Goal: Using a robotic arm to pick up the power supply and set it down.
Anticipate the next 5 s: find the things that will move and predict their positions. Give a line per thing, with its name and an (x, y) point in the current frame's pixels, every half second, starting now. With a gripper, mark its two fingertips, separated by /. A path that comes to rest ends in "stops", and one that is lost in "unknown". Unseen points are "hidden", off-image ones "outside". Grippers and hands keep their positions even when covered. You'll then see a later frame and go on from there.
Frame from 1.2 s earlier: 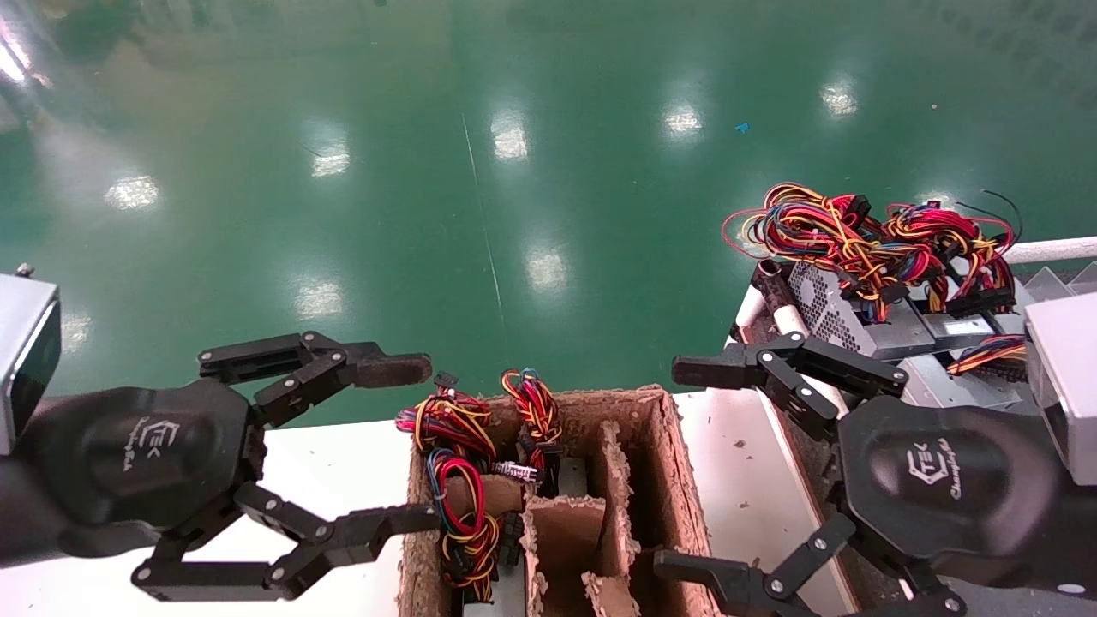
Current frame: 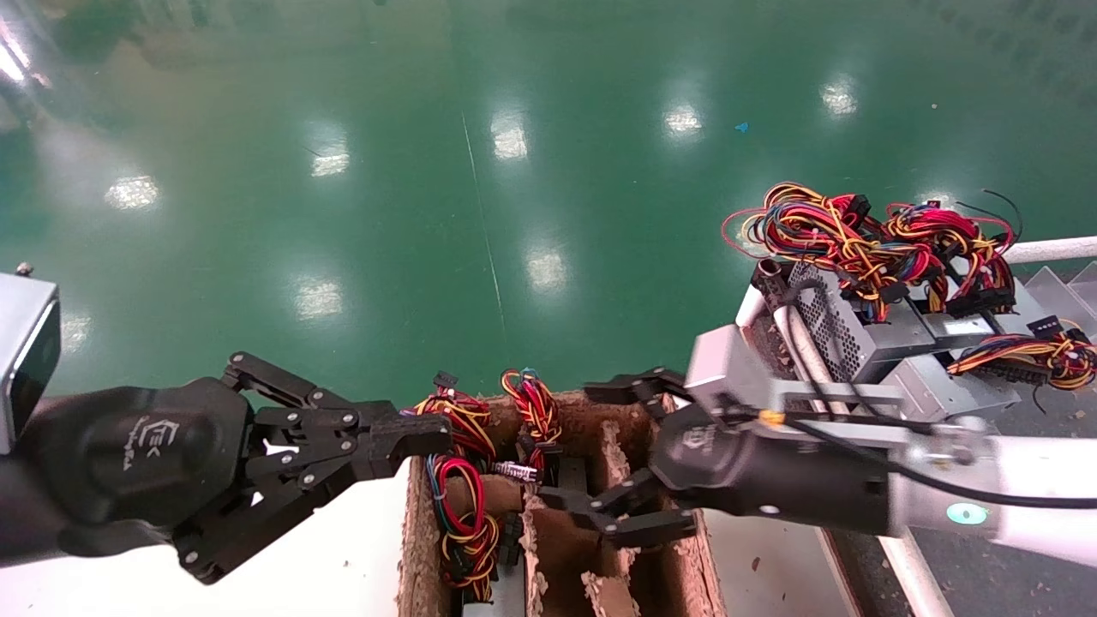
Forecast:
grey power supply with coloured cables: (485, 574) (485, 574) (485, 574) (485, 569) (485, 561) (485, 553) (540, 457) (765, 253) (1015, 134) (1087, 391) (1063, 438)
robot's left gripper: (432, 382)/(432, 368) (432, 383)/(432, 366) (428, 409)/(427, 344) (411, 447)/(412, 315) (396, 469)/(400, 302) stops
robot's right gripper: (550, 505)/(579, 422) (470, 541)/(500, 460) (437, 555)/(467, 479) (429, 539)/(451, 487) (433, 527)/(442, 506) (449, 486)/(451, 479) (545, 308)/(548, 303) (825, 29)/(830, 22) outside outside outside

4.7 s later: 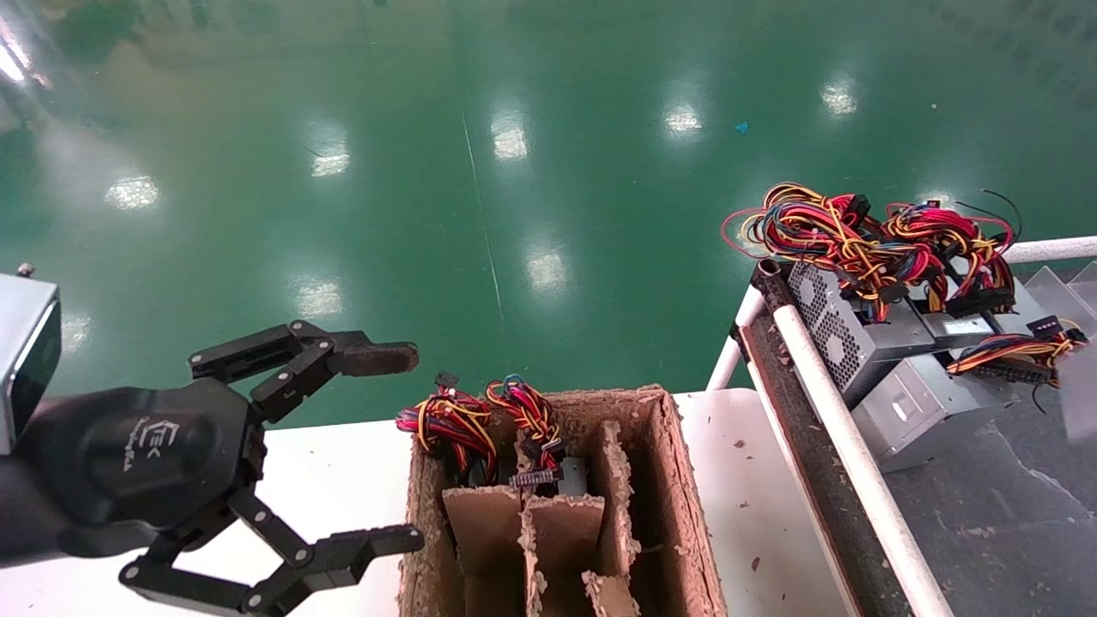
grey power supply with coloured cables: (1087, 391) (1047, 470) (1029, 456) (1022, 447) (1030, 446) (1033, 444) (1025, 448) (1031, 442) (1020, 441) (1011, 443) (1008, 440)

